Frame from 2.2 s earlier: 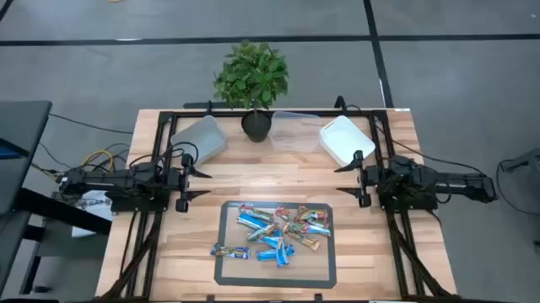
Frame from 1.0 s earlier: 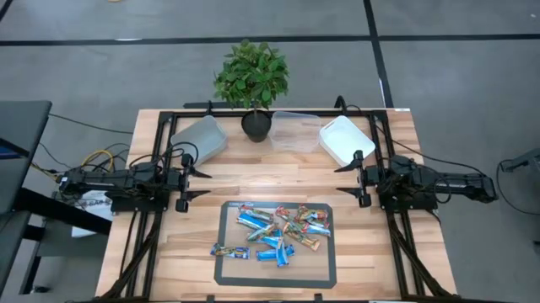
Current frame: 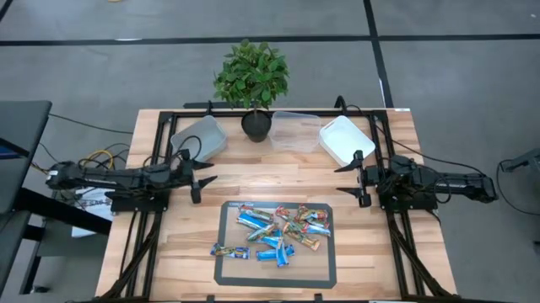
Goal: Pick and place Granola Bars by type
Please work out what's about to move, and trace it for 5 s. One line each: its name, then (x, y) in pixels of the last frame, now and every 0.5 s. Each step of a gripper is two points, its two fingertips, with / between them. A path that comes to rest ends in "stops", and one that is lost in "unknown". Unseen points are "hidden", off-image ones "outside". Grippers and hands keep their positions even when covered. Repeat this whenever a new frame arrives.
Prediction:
red-ended granola bar: (256, 213) (256, 213) (256, 213) (256, 213) (256, 213) (263, 198) (279, 164) (294, 144) hidden hidden hidden
robot's left gripper: (215, 165)/(218, 175) (239, 190)/(237, 202) (258, 206)/(254, 217) (257, 202)/(253, 212) (255, 209)/(254, 212) (262, 204)/(262, 205) (279, 159)/(280, 160) (293, 141)/(293, 143) (296, 125)/(297, 127) (296, 122)/(299, 132) (300, 133)/(302, 142)

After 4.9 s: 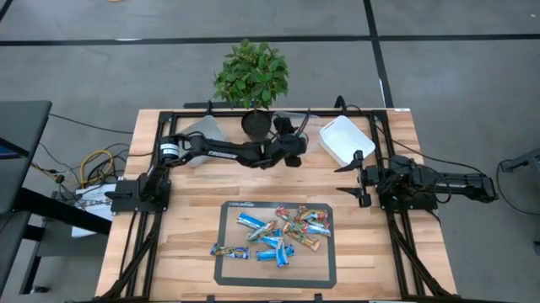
red-ended granola bar: (290, 220) (290, 220) (290, 220) (290, 220) (291, 218) (291, 216) (292, 214) (295, 185) (298, 149) (300, 128) (292, 133)
robot's left gripper: (298, 128)/(301, 138) (302, 174)/(300, 184) (289, 220)/(283, 229) (291, 211)/(285, 220) (294, 211)/(288, 219) (293, 215)/(290, 219) (291, 209)/(289, 211) (288, 177)/(288, 179) (292, 135)/(292, 137) (295, 122)/(295, 126) (300, 126)/(300, 136)

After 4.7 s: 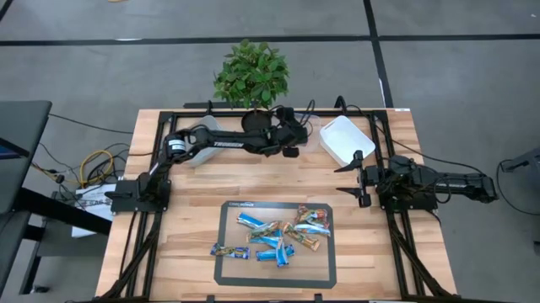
red-ended granola bar: (311, 215) (311, 215) (311, 215) (311, 215) (311, 215) (311, 215) (311, 215) (310, 214) (309, 208) (302, 190) (294, 163)
robot's left gripper: (296, 121)/(297, 129) (303, 134)/(303, 144) (305, 171)/(304, 183) (304, 206)/(302, 218) (309, 212)/(307, 224) (309, 207)/(308, 218) (309, 213)/(308, 215) (309, 211)/(308, 214) (310, 207)/(309, 210) (302, 188)/(302, 191) (286, 165)/(286, 169)

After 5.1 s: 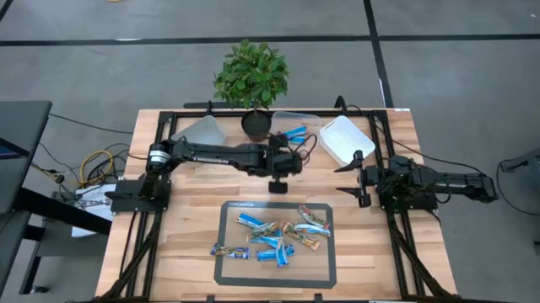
red-ended granola bar: (294, 157) (296, 129) (300, 133) (302, 137) stops
robot's left gripper: (287, 160)/(287, 163) (294, 129)/(295, 132) (295, 126)/(296, 133) (297, 127)/(299, 140) (305, 162)/(303, 174) (307, 214)/(298, 225) (309, 213)/(300, 222) (309, 209)/(300, 217) (310, 210)/(303, 215) (307, 213)/(304, 215) (307, 211)/(307, 212)

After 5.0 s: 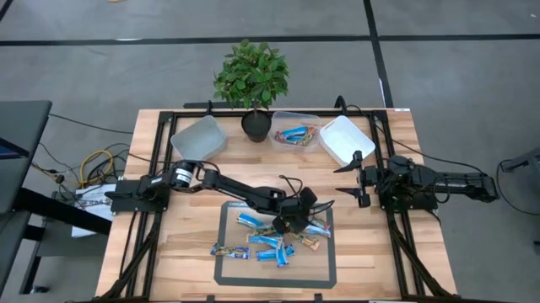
red-ended granola bar: (312, 218) (309, 194) (305, 170) (300, 148) (296, 136) stops
robot's left gripper: (307, 211)/(307, 212) (307, 195)/(306, 196) (297, 160)/(297, 161) (289, 131)/(289, 132) (290, 126)/(292, 132) (296, 145)/(297, 155) (276, 201)/(273, 212) (248, 227)/(244, 239) (231, 243)/(228, 255) (235, 246)/(232, 258) (235, 245)/(233, 256)

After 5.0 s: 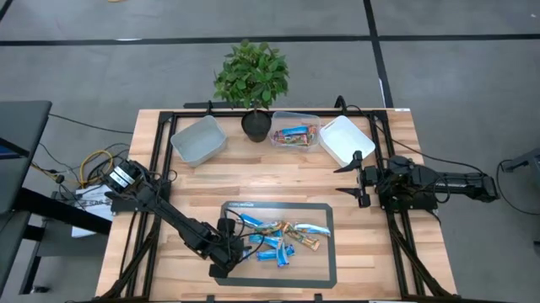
dark blue granola bar: (230, 252) (230, 252) (230, 251) (235, 206) hidden hidden hidden hidden (203, 151) stops
robot's left gripper: (235, 245)/(233, 256) (234, 246)/(233, 257) (235, 250)/(235, 252) (241, 219)/(241, 220) (218, 153)/(219, 154) (195, 133)/(196, 134) (191, 132)/(197, 140) (210, 146)/(216, 156) (241, 199)/(240, 211) (255, 231)/(252, 244) (266, 248)/(264, 260)

